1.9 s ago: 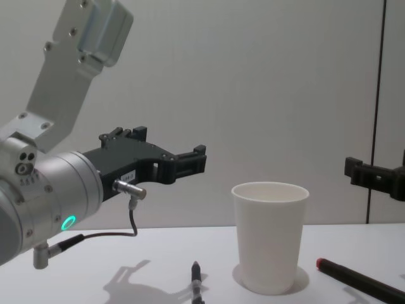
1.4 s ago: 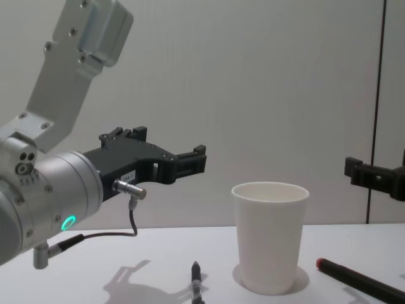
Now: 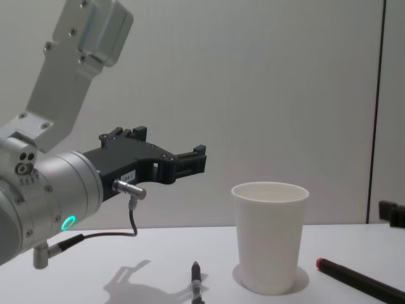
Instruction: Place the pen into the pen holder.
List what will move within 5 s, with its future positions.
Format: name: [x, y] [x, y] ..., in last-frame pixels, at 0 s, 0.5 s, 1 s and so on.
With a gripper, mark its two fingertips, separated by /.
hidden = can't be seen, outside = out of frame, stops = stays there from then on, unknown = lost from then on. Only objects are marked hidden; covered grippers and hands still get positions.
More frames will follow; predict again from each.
black marker with red ends: [367, 285] [367, 285] [367, 285] [367, 285] [367, 285] [367, 285] [370, 283] [369, 278] [369, 249] [370, 193] [375, 120]
right gripper: [383, 210]/[404, 199] [370, 245]/[404, 232] [364, 264]/[404, 250] [359, 279]/[404, 263] [357, 283]/[399, 268] [358, 286]/[393, 272] [371, 282]/[383, 276] [370, 277]/[382, 271] [369, 248]/[380, 242] [370, 192]/[382, 186] [375, 117]/[387, 111]

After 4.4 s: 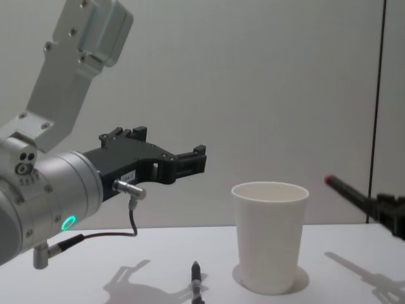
black marker with red ends: [369, 207] [374, 134] [363, 94] [333, 88] [299, 95] [271, 113] [254, 140] [251, 191] [268, 216] stops
right gripper: [370, 207]/[381, 201] [374, 132]/[386, 126] [361, 85]/[374, 80] [331, 80]/[343, 74] [296, 88]/[308, 81] [267, 108]/[279, 101] [250, 128]/[262, 119] [240, 136]/[261, 127] [231, 139]/[269, 124] [241, 125]/[287, 110] [279, 98]/[327, 88]

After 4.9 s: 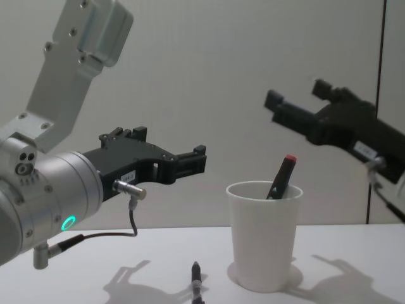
left gripper: [142, 134]/[201, 153] [142, 134]/[201, 153] [142, 134]/[201, 153] [142, 134]/[201, 153] [142, 134]/[201, 153] [142, 134]/[201, 153] [141, 138]/[201, 156] [134, 153]/[196, 171] [146, 182]/[209, 200] [168, 215]/[233, 235] [170, 235]/[236, 255]
right gripper: [270, 99]/[317, 88] [316, 93]/[367, 85] [364, 103]/[404, 97] [361, 115]/[404, 108] [352, 144]/[404, 136] [349, 166]/[404, 157] stops

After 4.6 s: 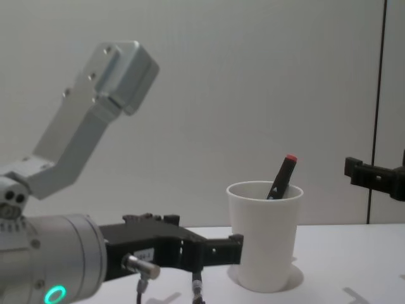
left gripper: [173, 222]/[239, 243] [170, 238]/[235, 258] [166, 254]/[232, 274] [164, 267]/[231, 287] [169, 271]/[235, 291] [172, 280]/[236, 299] [171, 287]/[233, 303] [173, 288]/[232, 303] [173, 288]/[228, 303] [171, 288]/[222, 303] [172, 288]/[216, 301]

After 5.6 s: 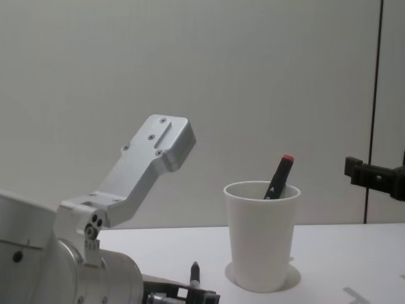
black and silver ballpoint pen: [194, 294] [193, 294] [192, 295] [183, 284] [163, 239] [141, 184] [152, 144] [171, 108] [219, 99] [255, 99] [262, 98]
left gripper: [175, 288]/[211, 299] [181, 291]/[205, 297] [188, 292]/[198, 296] [179, 281]/[190, 286] [156, 236]/[169, 241] [132, 183]/[146, 186] [142, 144]/[156, 146] [161, 108]/[175, 110] [206, 99]/[219, 102] [241, 99]/[256, 101] [247, 98]/[262, 101]
right gripper: [349, 167]/[404, 158] [349, 167]/[404, 158] [349, 167]/[404, 158] [349, 167]/[404, 158] [349, 167]/[404, 158] [349, 167]/[404, 158] [349, 167]/[404, 158] [349, 167]/[404, 158] [349, 167]/[404, 158] [349, 167]/[404, 158] [344, 160]/[400, 153]

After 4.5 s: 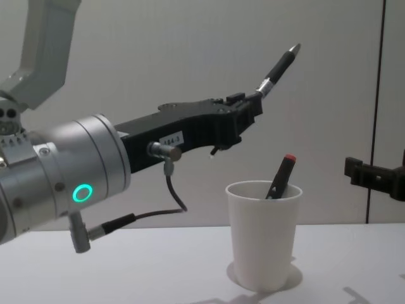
black and silver ballpoint pen: [255, 99] [262, 98] [267, 98] stops
left gripper: [241, 99]/[256, 101] [247, 98]/[262, 101] [253, 97]/[267, 100] stops
right gripper: [349, 167]/[404, 158] [344, 160]/[400, 153] [339, 145]/[393, 146] [326, 99]/[374, 123] [314, 54]/[356, 100] [292, 39]/[330, 94] [270, 40]/[309, 98] [263, 47]/[297, 97] [262, 57]/[286, 92] [262, 66]/[275, 87] [266, 70]/[274, 81]

